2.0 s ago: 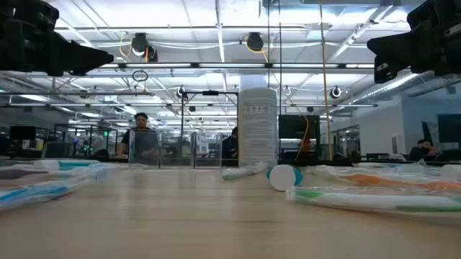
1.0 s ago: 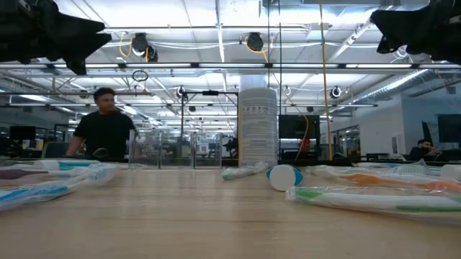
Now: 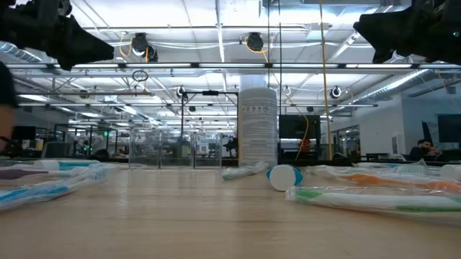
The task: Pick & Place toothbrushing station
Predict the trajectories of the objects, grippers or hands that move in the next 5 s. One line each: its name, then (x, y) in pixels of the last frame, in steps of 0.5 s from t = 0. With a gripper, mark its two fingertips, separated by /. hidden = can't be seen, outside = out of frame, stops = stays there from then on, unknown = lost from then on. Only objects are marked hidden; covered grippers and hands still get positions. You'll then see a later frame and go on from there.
wrapped gray-purple toothbrush: (101, 164) (101, 164) (101, 164) (101, 164) (101, 162) (106, 145) (125, 108) (123, 110) (122, 112) (120, 114) (121, 116)
robot's left gripper: (115, 56)/(115, 51) (89, 109)/(90, 108) (68, 139)/(74, 141) (56, 163)/(63, 165) (62, 172)/(66, 173) (80, 151)/(82, 152) (112, 88)/(113, 88) (102, 60)/(104, 57) (87, 84)/(90, 82) (88, 96)/(91, 94) (90, 100)/(92, 98)

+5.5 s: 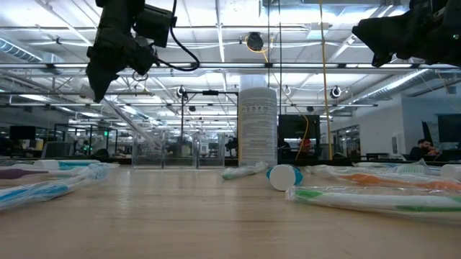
wrapped gray-purple toothbrush: (122, 119) (119, 118) (116, 117) (116, 117) (130, 118) (144, 119) (137, 120) stops
robot's left gripper: (92, 101)/(94, 97) (121, 64)/(123, 62) (95, 70)/(95, 69) (57, 120)/(56, 120) (101, 112)/(103, 111) (135, 95)/(138, 93) (145, 35)/(145, 27) (151, 35)/(151, 30) (168, 34)/(168, 33) (171, 44)/(172, 43) (170, 48)/(171, 46)
robot's right gripper: (356, 37)/(351, 41) (356, 37)/(351, 41) (356, 37)/(351, 43) (356, 39)/(350, 45) (356, 39)/(350, 44) (356, 39)/(350, 44) (358, 21)/(353, 27) (359, 14)/(353, 21) (316, 19)/(310, 26) (396, 91)/(385, 99) outside/(443, 146)

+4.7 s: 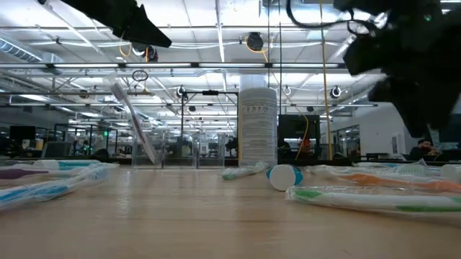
teal toothpaste tube: (458, 173) (458, 173) (446, 159) (401, 118) (252, 54) (201, 58) (179, 110) (177, 132) (177, 139) (177, 147) (177, 147)
robot's left gripper: (171, 45)/(172, 43) (170, 46)/(171, 44) (171, 44)/(171, 42) (174, 37)/(175, 35) (177, 29)/(177, 28) (166, 25)/(168, 25) (160, 28)/(163, 29) (160, 28)/(163, 29) (160, 28)/(163, 29) (160, 28)/(163, 29) (159, 32)/(162, 32)
robot's right gripper: (440, 117)/(424, 124) outside/(444, 160) outside/(454, 168) (359, 88)/(350, 94) outside (193, 53)/(196, 55) (181, 91)/(185, 92) (180, 113)/(184, 114) (185, 118)/(193, 120) (185, 107)/(193, 109) (206, 106)/(213, 108)

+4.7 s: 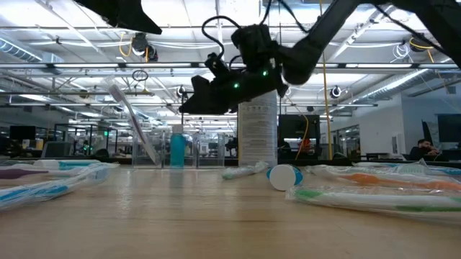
wrapped green toothbrush: (245, 171) (245, 171) (245, 171) (245, 171) (248, 171) (260, 170) (273, 169) (275, 157) (257, 115) (237, 70) (217, 83)
robot's right gripper: (189, 110)/(197, 111) (218, 104)/(225, 108) (260, 141)/(271, 143) (262, 152)/(275, 157) (262, 162)/(273, 166) (267, 167)/(269, 167) (258, 162)/(259, 162) (253, 139)/(253, 139) (244, 98)/(244, 98) (232, 33)/(232, 33) (219, 62)/(219, 62)

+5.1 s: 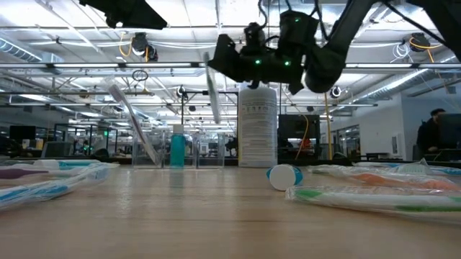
wrapped green toothbrush: (212, 89) (209, 126) (208, 130) (201, 135) stops
robot's left gripper: (164, 26)/(167, 24) (164, 26)/(168, 24) (164, 26)/(167, 24) (163, 30)/(167, 27) (167, 29)/(169, 24) (166, 32)/(168, 25) (167, 36)/(169, 29) stops
robot's right gripper: (212, 65)/(212, 65) (207, 101)/(207, 101) (207, 106)/(208, 106) (210, 102)/(216, 102) (242, 94)/(244, 92) (265, 104)/(267, 102) (270, 112)/(272, 110) (280, 118)/(284, 117) (345, 127)/(350, 125) (379, 146)/(384, 143) (369, 153)/(375, 151)

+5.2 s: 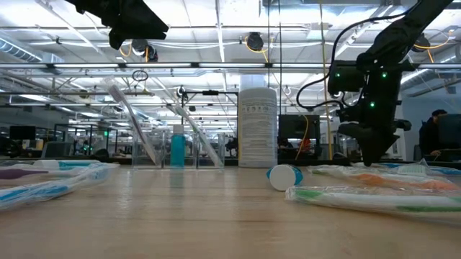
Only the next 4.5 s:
wrapped blue toothbrush: (406, 168) (400, 167) (314, 121) (276, 79) (240, 48) (218, 72) (212, 111) (209, 118) (206, 125) (203, 128)
robot's right gripper: (370, 153)/(374, 152) (360, 152)/(360, 152) (290, 91)/(290, 91) (259, 30)/(260, 30) (243, 22)/(243, 23) (216, 42)/(217, 43) (212, 86)/(212, 86) (215, 98)/(215, 99) (215, 93)/(218, 95) (236, 101)/(238, 100)

